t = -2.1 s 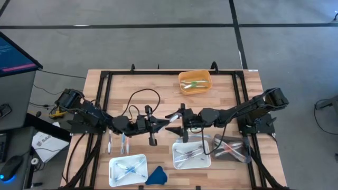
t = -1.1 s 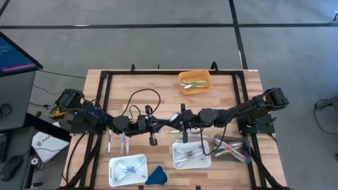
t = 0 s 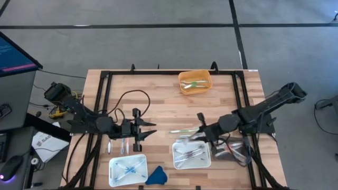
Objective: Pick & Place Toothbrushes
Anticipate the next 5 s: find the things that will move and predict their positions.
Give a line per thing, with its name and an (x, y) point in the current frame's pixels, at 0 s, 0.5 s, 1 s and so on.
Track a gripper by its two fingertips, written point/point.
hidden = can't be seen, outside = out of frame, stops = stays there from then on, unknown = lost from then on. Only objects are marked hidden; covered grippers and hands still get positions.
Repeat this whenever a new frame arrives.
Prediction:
purple and white toothbrush: (189, 138) (189, 143) (190, 147) (190, 152) stops
robot's left gripper: (157, 125)/(157, 130) (157, 123)/(158, 128) (158, 124)/(158, 129) (158, 125)/(158, 129) (158, 125)/(158, 129) (158, 125)/(158, 129) (158, 124)/(158, 129) (159, 125)/(159, 130) (159, 126)/(159, 131) (160, 124)/(160, 129) (166, 120)/(167, 124)
robot's right gripper: (188, 139)/(188, 139) (191, 151)/(191, 151) (195, 159)/(195, 159) (193, 153)/(193, 153) (194, 151)/(193, 151) (192, 153)/(190, 151) (193, 151)/(191, 147) (185, 137)/(184, 136) (190, 132)/(190, 132) (188, 129)/(188, 129) (179, 120)/(179, 120)

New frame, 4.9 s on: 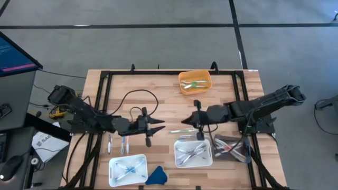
green and white toothbrush: (185, 130) (185, 130) (183, 131) (181, 131) (180, 131) (180, 131) (180, 131) (181, 129) (181, 126) (175, 118) (164, 109)
robot's left gripper: (164, 121)/(165, 126) (170, 123)/(170, 127) (171, 129)/(172, 132) (175, 131)/(176, 134) (175, 125)/(176, 133) (174, 124)/(176, 133) (173, 125)/(174, 133) (173, 127)/(174, 130) (174, 126)/(174, 127) (167, 118)/(167, 119) (155, 114)/(156, 114)
robot's right gripper: (182, 123)/(182, 123) (179, 131)/(179, 130) (179, 126)/(178, 123) (180, 127)/(178, 120) (180, 127)/(178, 120) (180, 127)/(178, 120) (179, 127)/(178, 121) (180, 127)/(178, 121) (180, 127)/(179, 121) (182, 125)/(181, 121) (192, 126)/(191, 125)

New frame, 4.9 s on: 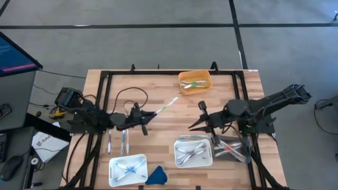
green and white toothbrush: (164, 108) (163, 116) (161, 129) (163, 128) (171, 121) (175, 120) (176, 119) (176, 118) (178, 116) (182, 105) (185, 87)
robot's left gripper: (157, 113)/(157, 114) (156, 120)/(156, 121) (156, 130)/(156, 131) (157, 130)/(157, 131) (163, 125)/(163, 125) (168, 124)/(168, 124) (168, 123)/(168, 124) (169, 123)/(169, 126) (170, 122)/(170, 130) (166, 120)/(167, 127) (165, 122)/(166, 129)
robot's right gripper: (189, 130)/(188, 128) (200, 112)/(200, 112) (185, 119)/(185, 117) (175, 127)/(173, 119) (175, 128)/(172, 117) (175, 128)/(172, 117) (174, 125)/(173, 120) (173, 122)/(173, 121) (175, 120)/(175, 120) (179, 107)/(179, 107) (182, 89)/(182, 89)

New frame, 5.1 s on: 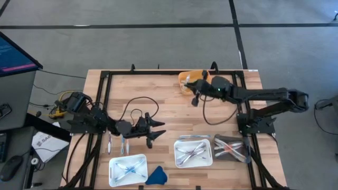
green and white toothbrush: (185, 83) (193, 78) (192, 76) (192, 76) (195, 82) stops
robot's right gripper: (184, 85)/(184, 85) (192, 76)/(192, 75) (197, 69)/(197, 69) (195, 74)/(195, 73) (197, 82)/(197, 82) (195, 81)/(195, 79) (195, 80)/(196, 77) (190, 77)/(190, 73) (177, 79)/(177, 74) (165, 91)/(164, 86) (167, 131)/(164, 126)

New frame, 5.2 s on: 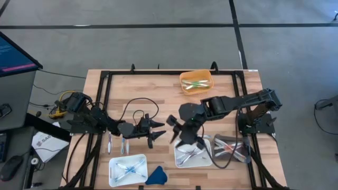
robot's left gripper: (165, 125)/(166, 131) (165, 123)/(166, 129) (165, 123)/(166, 129) (165, 122)/(166, 128) (168, 119)/(170, 125) (168, 124)/(168, 132) (164, 128)/(164, 135) (153, 130)/(155, 136) (128, 136)/(131, 138) (121, 141)/(123, 142) (120, 140)/(122, 141)
robot's right gripper: (175, 146)/(171, 142) (188, 143)/(184, 140) (190, 137)/(187, 133) (197, 126)/(195, 121) (193, 129)/(190, 124) (195, 133)/(192, 128) (198, 133)/(195, 128) (198, 130)/(195, 125) (198, 131)/(195, 126) (201, 133)/(197, 128) (201, 135)/(197, 130)

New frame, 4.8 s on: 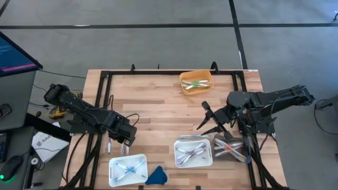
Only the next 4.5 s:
purple and white toothbrush: (110, 139) (110, 139) (110, 139) (110, 139) (111, 139) (116, 139) (120, 139) (122, 139) (123, 138) (142, 135)
blue and white toothbrush: (123, 139) (123, 139) (123, 139) (123, 139) (123, 139) (123, 139) (124, 139) (124, 139) (125, 138) (144, 136)
orange and white toothbrush: (127, 139) (127, 139) (127, 139) (127, 139) (127, 139) (127, 139) (127, 139) (127, 139) (128, 138) (147, 136)
robot's left gripper: (119, 140)/(121, 141) (120, 139)/(122, 140) (119, 133)/(121, 134) (108, 134)/(111, 135) (109, 134)/(109, 134) (104, 140)/(104, 140) (106, 143)/(106, 143) (106, 143)/(106, 143) (113, 139)/(113, 139) (137, 133)/(137, 133)
robot's right gripper: (201, 135)/(197, 130) (201, 136)/(198, 131) (193, 122)/(190, 117) (186, 107)/(185, 102) stops

